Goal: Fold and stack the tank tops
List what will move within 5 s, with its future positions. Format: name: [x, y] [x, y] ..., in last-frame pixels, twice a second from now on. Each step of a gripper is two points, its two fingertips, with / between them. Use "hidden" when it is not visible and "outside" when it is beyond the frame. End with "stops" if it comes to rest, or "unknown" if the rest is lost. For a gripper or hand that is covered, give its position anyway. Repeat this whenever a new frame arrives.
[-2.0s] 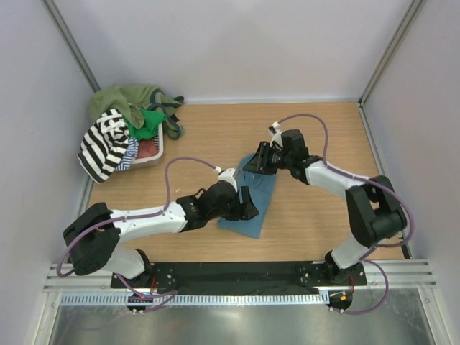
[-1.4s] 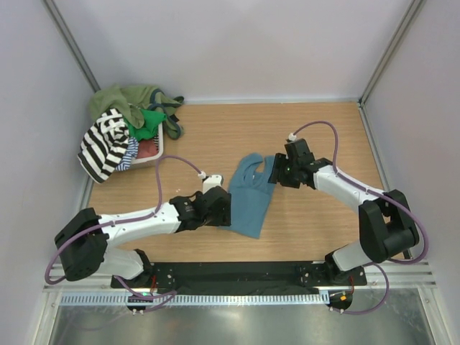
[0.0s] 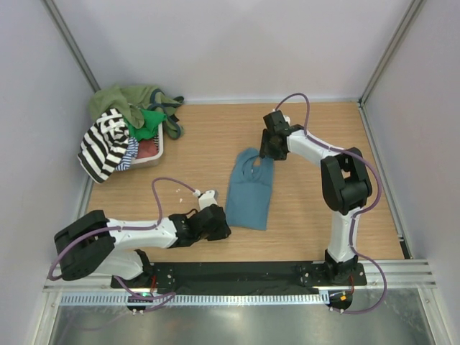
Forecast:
robot's left gripper: [224, 231]/[230, 230] [218, 226]/[231, 225] [228, 224]/[233, 224] [231, 225]/[231, 225] [230, 225]/[230, 225] [223, 225]/[230, 225] [223, 224]/[229, 224] [226, 224]/[231, 224] [228, 226]/[228, 226] [231, 227]/[231, 227] [232, 217]/[232, 217]
robot's right gripper: [263, 157]/[274, 159] [248, 151]/[261, 154] [248, 152]/[252, 153] [244, 146]/[245, 147] [236, 138]/[246, 140] [253, 166]/[264, 167] [267, 216]/[275, 217] [263, 224]/[269, 224] [267, 227]/[267, 227] [269, 226]/[269, 226] [272, 212]/[272, 212]

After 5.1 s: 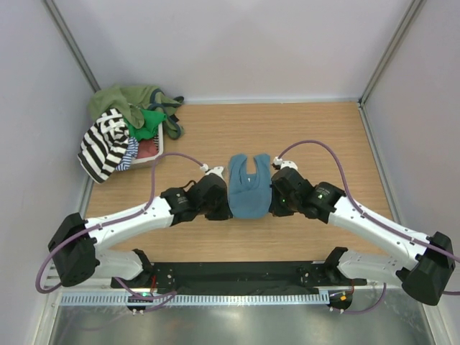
teal blue tank top: [249, 188] [252, 182] [254, 176] [252, 165] [249, 163] [248, 178] [251, 200] [252, 199] [253, 196] [254, 189] [254, 179]
robot's left gripper: [231, 215]/[232, 215] [231, 194]/[231, 194] [236, 176]/[236, 176] [230, 162]/[230, 162] [229, 172]/[229, 172] [228, 209]/[228, 209] [232, 228]/[233, 228] [234, 211]/[234, 211] [230, 195]/[230, 195] [230, 180]/[230, 180] [227, 167]/[228, 167]
robot's right gripper: [271, 210]/[271, 210] [276, 191]/[276, 191] [279, 170]/[279, 170] [271, 150]/[271, 150] [269, 162]/[269, 162] [269, 202]/[269, 202] [276, 218]/[276, 218] [277, 203]/[277, 203] [277, 185]/[277, 185] [275, 168]/[275, 168] [268, 155]/[268, 155]

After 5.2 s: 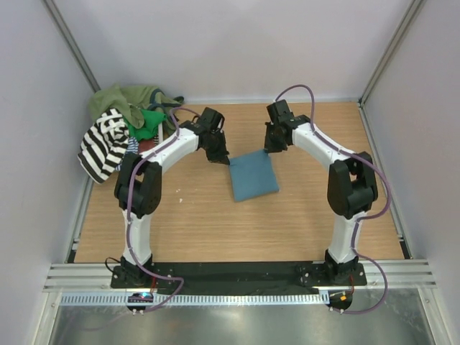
teal blue tank top: [254, 175] [259, 167] [261, 164] [261, 164] [261, 165] [261, 165] [261, 165] [261, 166] [256, 165] [250, 165] [255, 165]
robot's left gripper: [229, 163]/[229, 163] [234, 154]/[238, 152] [234, 150]/[241, 148] [235, 152]/[244, 149] [240, 148]/[248, 145] [245, 151]/[247, 150] [246, 151]/[248, 150] [249, 152]/[251, 152] [251, 148]/[251, 148] [244, 143]/[244, 143] [238, 150]/[238, 150]
robot's right gripper: [268, 151]/[268, 151] [273, 151]/[273, 151] [274, 141]/[274, 141] [274, 142]/[280, 144] [279, 150]/[290, 155] [268, 152]/[278, 158] [274, 147]/[288, 153] [272, 156]/[284, 162] [265, 158]/[267, 158] [259, 153]/[260, 154] [267, 154]/[267, 155]

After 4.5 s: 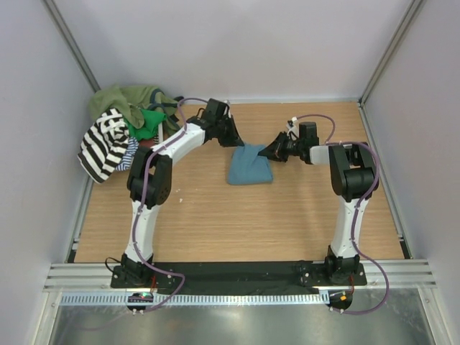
robot's left gripper: [243, 144]/[243, 144] [238, 150]/[238, 150] [232, 149]/[241, 146] [233, 147]/[242, 145] [245, 165]/[252, 164] [245, 170]/[251, 168] [259, 165]/[264, 164] [259, 178]/[262, 177] [248, 175]/[255, 174] [218, 182]/[228, 181] [196, 187]/[211, 186]
robot's right gripper: [259, 154]/[260, 155] [267, 155]/[268, 156] [267, 146]/[273, 155] [281, 156]/[283, 157] [263, 169]/[263, 169] [273, 172]/[273, 172] [269, 140]/[269, 140] [259, 153]/[259, 153] [263, 143]/[268, 150] [276, 159]/[287, 165] [271, 168]/[280, 171]

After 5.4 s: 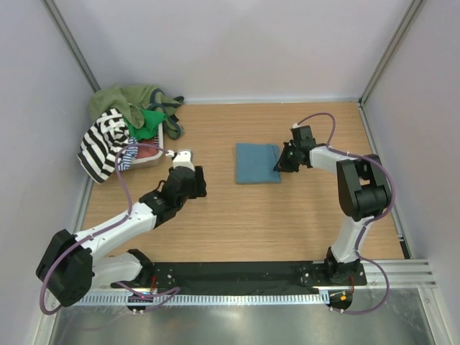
teal blue tank top: [258, 164] [333, 169] [344, 171] [348, 172] stops
black and white striped tank top: [103, 144] [103, 144] [103, 144] [103, 144] [103, 144] [103, 144] [103, 144] [103, 142] [104, 140] [107, 140] [159, 142]
robot's left gripper: [190, 183]/[205, 182] [189, 182]/[204, 182] [188, 181]/[203, 181] [172, 169]/[189, 164] [109, 163]/[116, 148] [110, 149]/[110, 149] [86, 129]/[92, 112] [112, 142]/[120, 126] [120, 136]/[121, 133] [115, 124]/[115, 124] [40, 89]/[40, 88]
robot's right gripper: [277, 169]/[277, 169] [343, 186]/[343, 187] [347, 178]/[351, 190] [328, 160]/[338, 172] [296, 168]/[307, 175] stops

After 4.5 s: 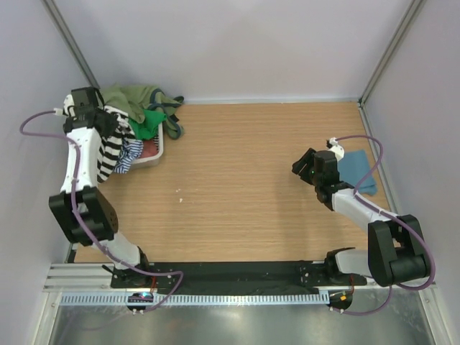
black and white striped tank top: [105, 139] [157, 142] [210, 145] [242, 148] [207, 155] [214, 165] [205, 191] [194, 204] [195, 204] [198, 205] [204, 206]
blue and white thin-striped garment: [127, 155] [124, 151] [122, 147] stops
robot's left gripper: [116, 125]/[117, 125] [43, 92]/[43, 92] [223, 112]/[223, 112] [205, 108]/[205, 108] [220, 129]/[220, 129] [224, 139]/[224, 139] [204, 129]/[208, 126] [197, 151]/[215, 143] [177, 194]/[194, 188] [178, 210]/[194, 204] [187, 214]/[201, 209]
robot's right gripper: [294, 165]/[306, 172] [294, 165]/[305, 172] [293, 165]/[305, 172] [291, 164]/[303, 171] [272, 166]/[283, 169] [264, 167]/[275, 168] [264, 167]/[275, 168] [242, 174]/[252, 172] [212, 207]/[222, 203] [211, 230]/[217, 228] [227, 223]/[227, 223]

